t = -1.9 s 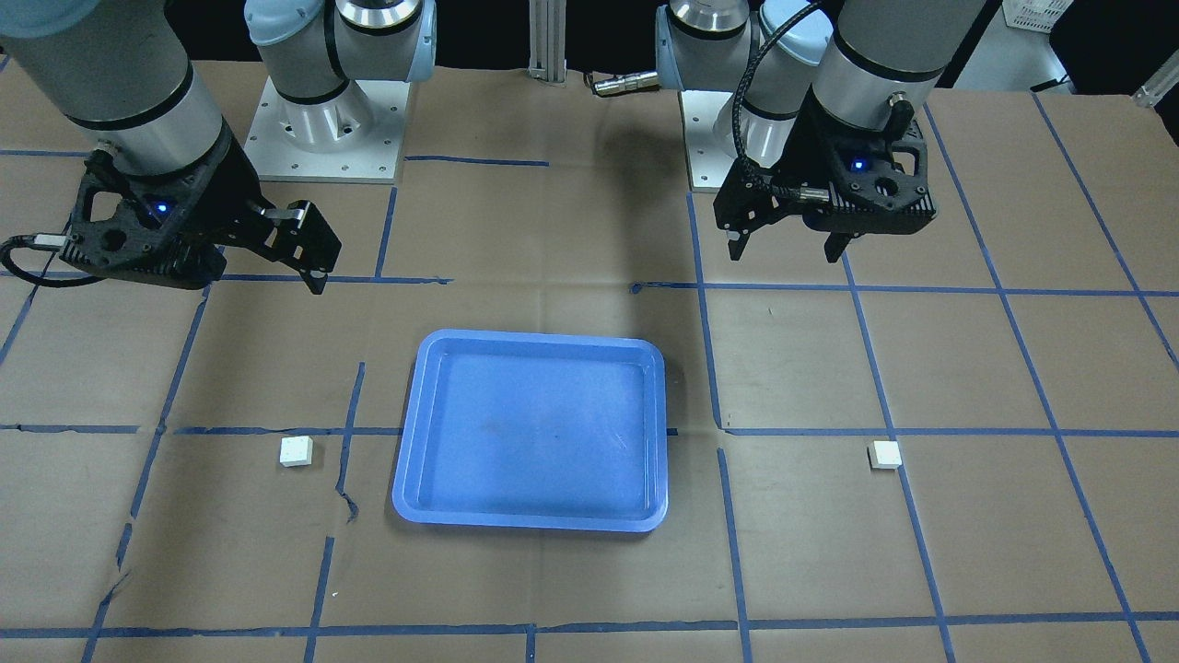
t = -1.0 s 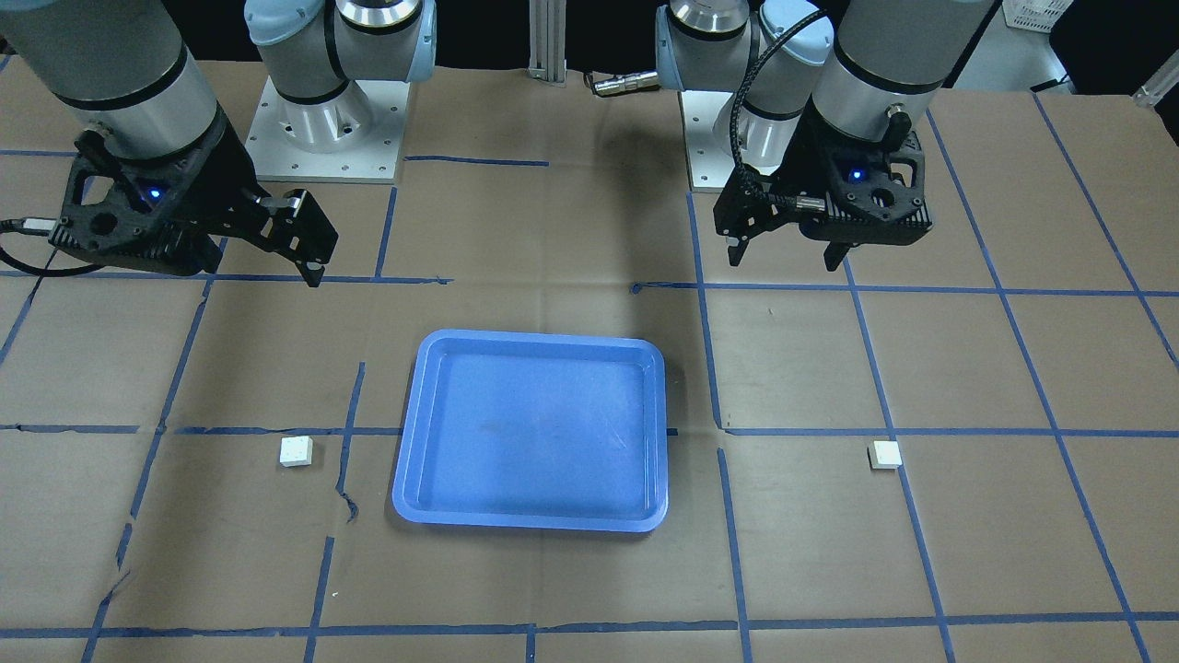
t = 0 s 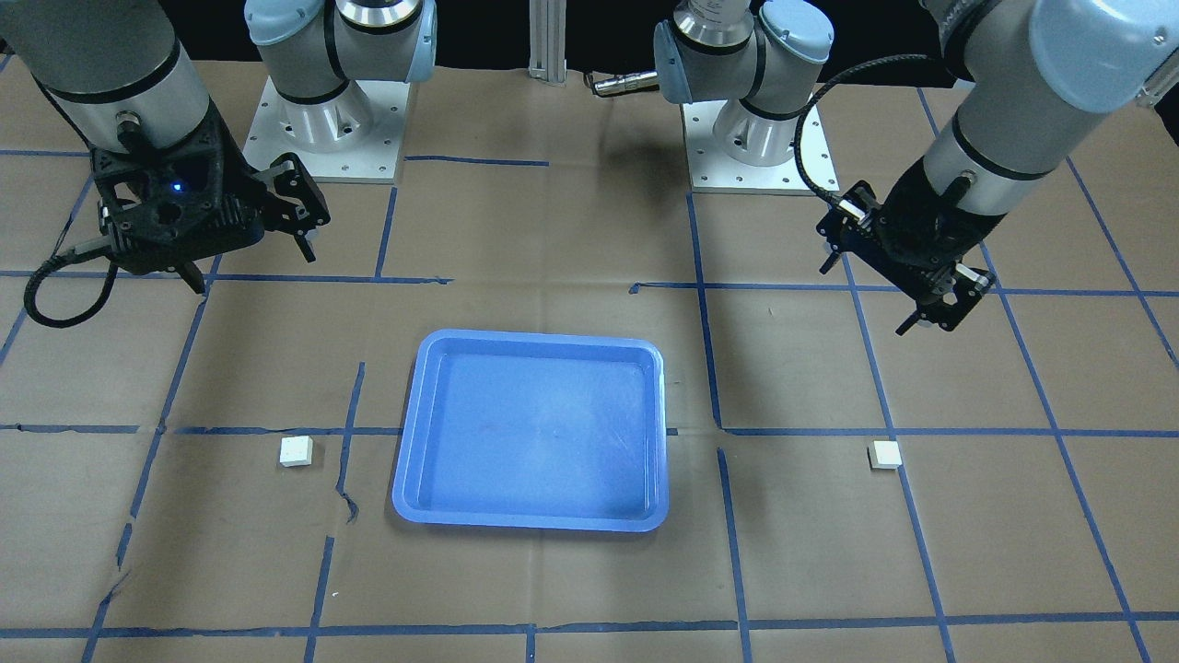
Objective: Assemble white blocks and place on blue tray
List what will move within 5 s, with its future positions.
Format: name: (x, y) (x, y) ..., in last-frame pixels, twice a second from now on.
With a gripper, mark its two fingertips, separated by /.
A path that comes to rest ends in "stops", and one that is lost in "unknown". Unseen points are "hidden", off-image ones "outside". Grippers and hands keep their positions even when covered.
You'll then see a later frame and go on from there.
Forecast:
small white block: (884, 455) (884, 455) (884, 455) (884, 455) (884, 455) (884, 455) (852, 458) (817, 462) (782, 465) (667, 449) (590, 436)
robot's left gripper: (896, 328)/(829, 274) (928, 395)/(890, 325) (929, 452)/(910, 384) (898, 469)/(890, 405) (891, 474)/(882, 412) (888, 480)/(879, 420) (883, 467)/(879, 439) (885, 471)/(881, 447) (802, 482)/(800, 456) (657, 459)/(656, 433) (567, 442)/(569, 418)
robot's right gripper: (309, 258)/(209, 286) (284, 254)/(209, 320) (202, 262)/(155, 343) (198, 282)/(179, 361) (220, 340)/(218, 413) (239, 391)/(235, 462) (272, 418)/(268, 485) (295, 418)/(292, 482) (298, 419)/(294, 481) (302, 430)/(299, 476) (303, 438)/(301, 471)

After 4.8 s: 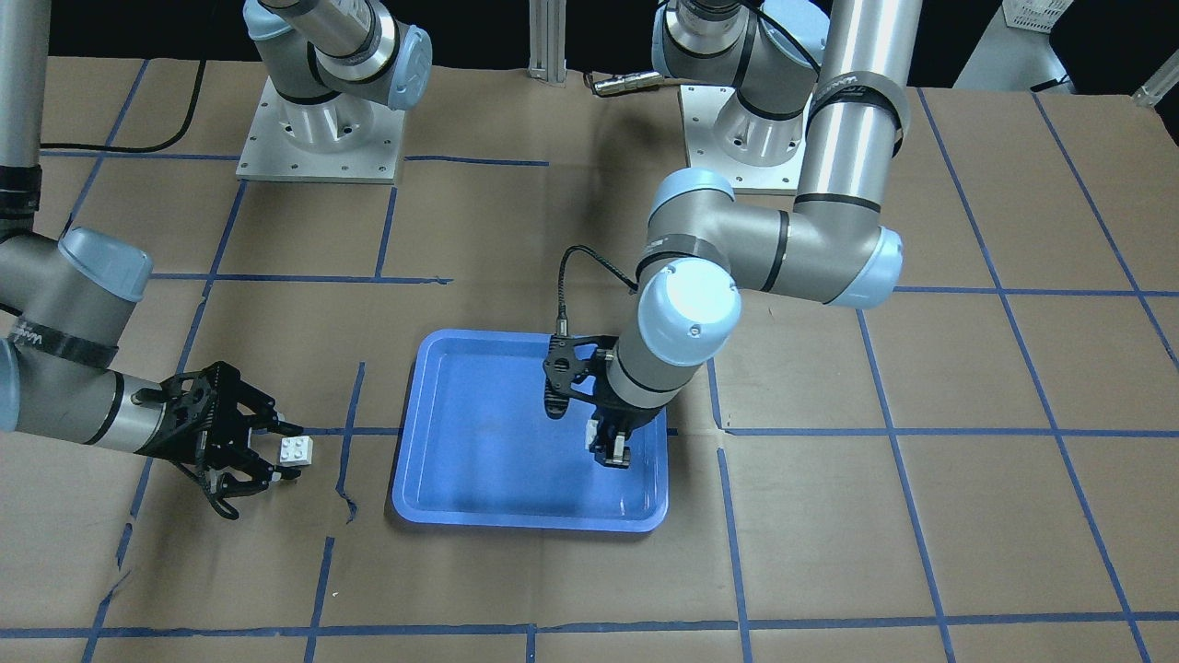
small white block: (295, 451) (294, 452) (293, 453) (273, 450) (296, 432) (360, 416) (434, 410) (508, 404) (518, 409) (519, 415) (519, 421)
small white block: (602, 438) (578, 434) (554, 429) stops
robot's left gripper: (600, 448)/(601, 423) (558, 440)/(560, 416) (550, 436)/(553, 411) (550, 438)/(556, 385) (627, 384)/(622, 314) (743, 308)/(708, 239) (802, 268)/(728, 223) (817, 251)/(729, 237) stops
robot's right gripper: (302, 433)/(299, 475) (303, 442)/(301, 467) (299, 444)/(297, 470) (277, 449)/(272, 476) (292, 423)/(285, 451) (387, 401)/(383, 428) (476, 398)/(471, 424) (523, 395)/(519, 419) (524, 402)/(521, 426) (525, 411)/(520, 434) (527, 412)/(521, 435)

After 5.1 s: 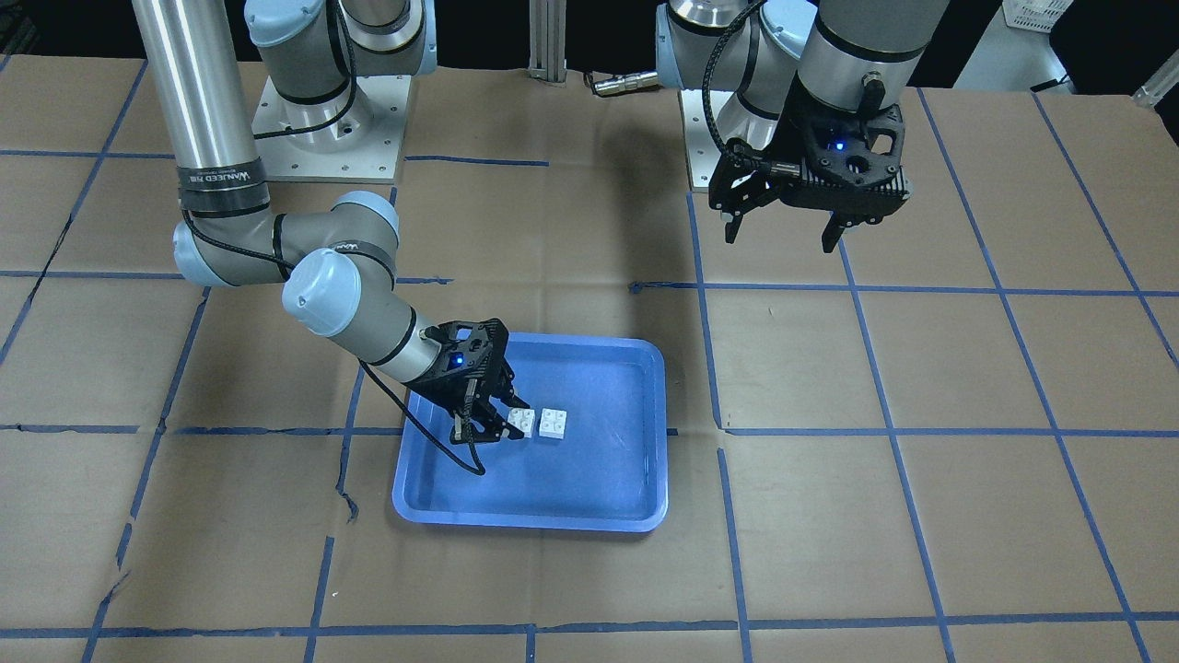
robot's right gripper: (527, 412)/(522, 435) (530, 409)/(526, 432) (534, 407)/(530, 430) (535, 408)/(531, 431) (535, 408)/(531, 431) (535, 409)/(531, 432) (535, 408)/(531, 432) (535, 402)/(529, 437) (532, 390)/(521, 448) (526, 393)/(509, 455) (495, 389)/(465, 452)

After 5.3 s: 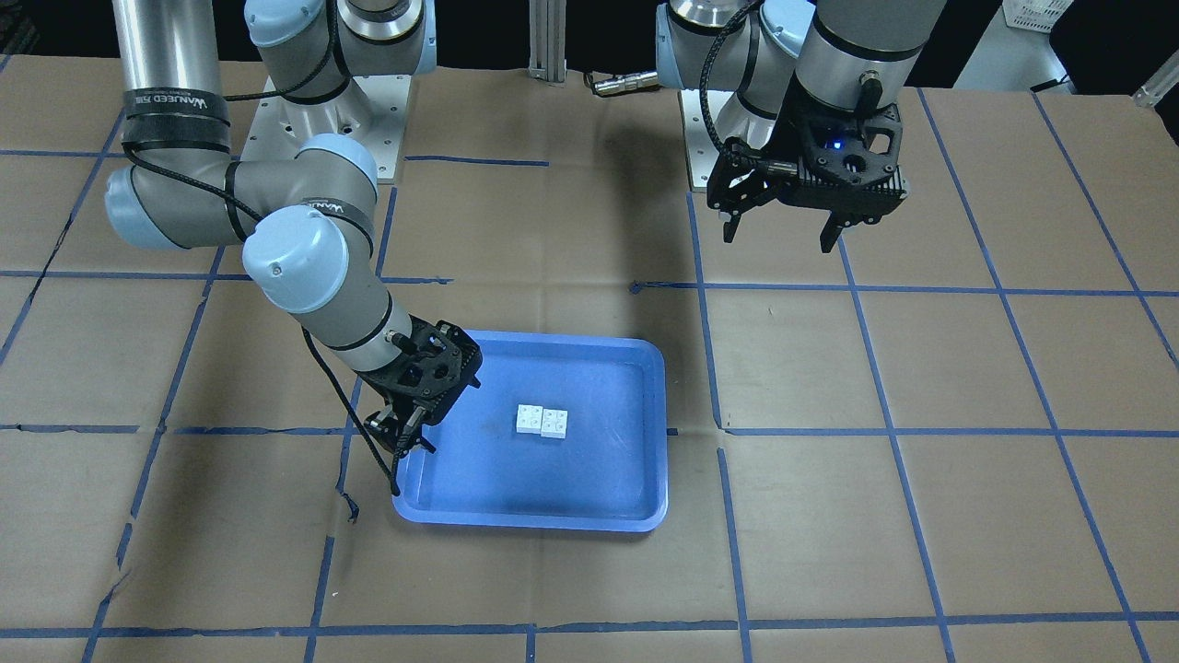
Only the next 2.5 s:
robot's right gripper: (476, 387)/(436, 446) (444, 384)/(381, 431) (401, 364)/(321, 394) (369, 322)/(280, 335) (335, 274)/(239, 278) (334, 271)/(236, 272)

